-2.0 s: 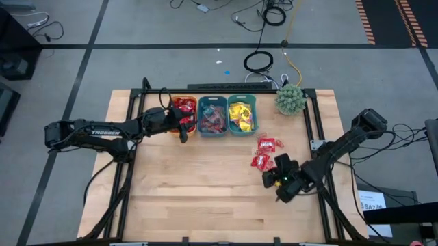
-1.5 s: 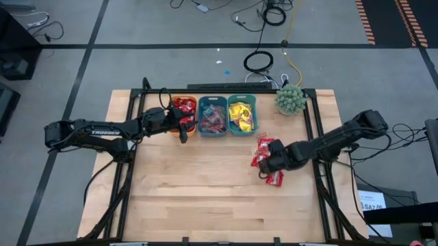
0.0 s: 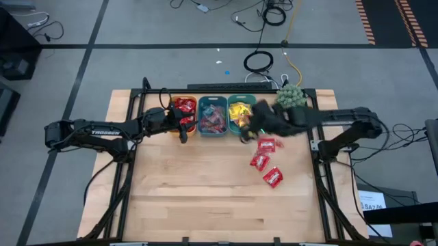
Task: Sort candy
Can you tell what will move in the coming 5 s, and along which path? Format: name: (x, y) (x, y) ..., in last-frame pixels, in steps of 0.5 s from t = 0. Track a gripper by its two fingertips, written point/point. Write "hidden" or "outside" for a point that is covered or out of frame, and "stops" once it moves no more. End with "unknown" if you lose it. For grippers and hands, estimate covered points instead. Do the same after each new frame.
red candy packet: (273, 177) (273, 177) (273, 177) (273, 177) (273, 177) (273, 177) (273, 178) (267, 176) (247, 158) (197, 133) (179, 123)
robot's left gripper: (195, 114)/(198, 122) (195, 115)/(198, 122) (198, 119)/(199, 127) (205, 124)/(207, 133) (243, 150)/(242, 160) (273, 172)/(273, 182) (271, 172)/(273, 180) (267, 178)/(267, 179) (255, 149)/(255, 150) (206, 117)/(206, 118) (180, 115)/(181, 116)
robot's right gripper: (252, 119)/(252, 119) (220, 115)/(220, 115) (215, 118)/(222, 112) (242, 120)/(250, 113) (258, 158)/(266, 151) (272, 188)/(278, 180) (285, 199)/(291, 191) (283, 195)/(289, 187) (277, 196)/(285, 189) (264, 188)/(273, 183) (237, 182)/(245, 177)

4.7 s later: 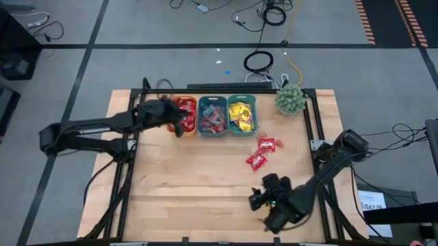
robot's left gripper: (191, 113)/(191, 113) (176, 114)/(178, 117) (174, 112)/(178, 117) (182, 115)/(185, 121) (184, 112)/(186, 117) (185, 109)/(187, 115) (185, 109)/(188, 115) (185, 109)/(188, 115) (185, 109)/(188, 114) (185, 109)/(188, 114) (187, 112)/(189, 117)
robot's right gripper: (254, 187)/(263, 183) (232, 180)/(240, 175) (230, 180)/(237, 175) (237, 180)/(244, 175) (274, 150)/(282, 149) (281, 141)/(290, 140) (278, 148)/(285, 146) (287, 145)/(288, 145) (248, 110)/(248, 110) (210, 101)/(212, 100) (211, 109)/(218, 106)

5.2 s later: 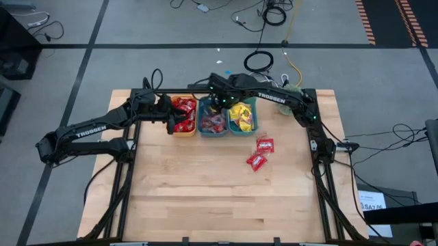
red candy packet: (257, 161) (257, 161) (257, 161) (257, 161) (257, 161) (253, 161) (231, 143) (198, 115) (185, 106) stops
robot's left gripper: (187, 113)/(189, 118) (186, 112)/(189, 119) (189, 115)/(191, 123) (221, 130)/(223, 140) (256, 152)/(259, 161) (251, 166)/(253, 172) (242, 150)/(242, 151) (199, 119)/(199, 120) (189, 112)/(191, 115) (188, 111)/(191, 115) (197, 116)/(199, 121)
robot's right gripper: (214, 110)/(223, 106) (239, 114)/(248, 108) (264, 155)/(273, 151) (283, 162)/(291, 158) (294, 161)/(301, 155) (298, 163)/(304, 156) (294, 163)/(301, 157) (286, 162)/(292, 156) (278, 160)/(285, 156) (276, 161)/(283, 157) (264, 158)/(272, 152)

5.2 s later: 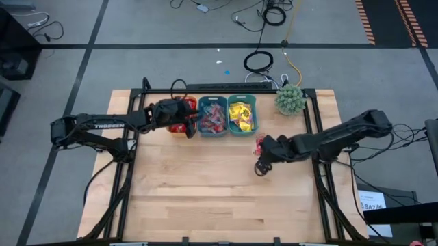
red candy packet: (265, 145) (265, 145) (264, 146) (264, 146) (264, 146) (264, 146) (264, 146) (262, 148) (258, 153) (254, 157) (251, 159)
small clear-wrapped pink candy: (260, 152) hidden hidden hidden hidden (218, 118) (218, 118) (218, 118) (218, 118) (218, 118) hidden
robot's left gripper: (200, 112)/(202, 117) (202, 112)/(204, 117) (202, 112)/(204, 116) (202, 112)/(204, 116) (203, 115)/(205, 119) (201, 113)/(204, 120) (201, 110)/(205, 118) (230, 127)/(233, 137) (268, 145)/(271, 155) (262, 159)/(262, 159) (240, 134)/(240, 134)
robot's right gripper: (259, 158)/(266, 151) (259, 158)/(265, 152) (263, 153)/(263, 153) (233, 119)/(233, 119) (216, 107)/(217, 106) (216, 111)/(222, 103) (260, 114)/(270, 107) (292, 133)/(301, 131) (292, 138)/(298, 135) (292, 141)/(297, 138) (290, 141)/(295, 138)

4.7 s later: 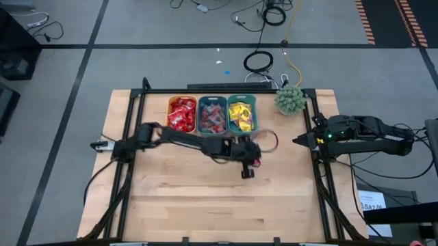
red candy packet: (253, 159) (250, 159) (248, 159) (250, 159) (252, 161) (232, 149) (190, 115) (181, 109) stops
robot's left gripper: (258, 158)/(258, 158) (229, 129)/(229, 129) (239, 134)/(241, 140) (251, 155)/(253, 165) (251, 169)/(251, 171) (248, 150)/(248, 151) (197, 113)/(198, 113) (178, 100)/(182, 102) (180, 98)/(184, 101) (198, 113)/(199, 118) (199, 117)/(200, 121)
robot's right gripper: (291, 141)/(297, 138) (287, 141)/(293, 138) (283, 140)/(289, 137) (284, 144)/(288, 140) (284, 146)/(289, 142) (282, 143)/(287, 139) (266, 144)/(272, 140) (253, 144)/(260, 141) (254, 145)/(261, 141) (257, 140)/(265, 134) (260, 140)/(266, 131)

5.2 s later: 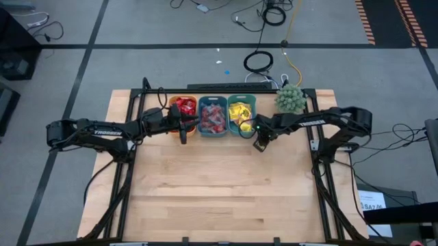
robot's left gripper: (199, 118)/(200, 122) (199, 117)/(200, 122) (199, 117)/(200, 122) (199, 118)/(200, 122) (199, 118)/(200, 122) (179, 122)/(180, 127) (175, 140)/(175, 145) (171, 135)/(170, 141) stops
robot's right gripper: (262, 142)/(265, 137) (259, 139)/(259, 139) (220, 112)/(221, 111) (215, 114)/(223, 106) (216, 115)/(224, 105) (232, 136)/(237, 124) (257, 150)/(261, 140) (260, 156)/(262, 144) (260, 159)/(260, 147) (268, 155)/(267, 143) (276, 152)/(274, 138)

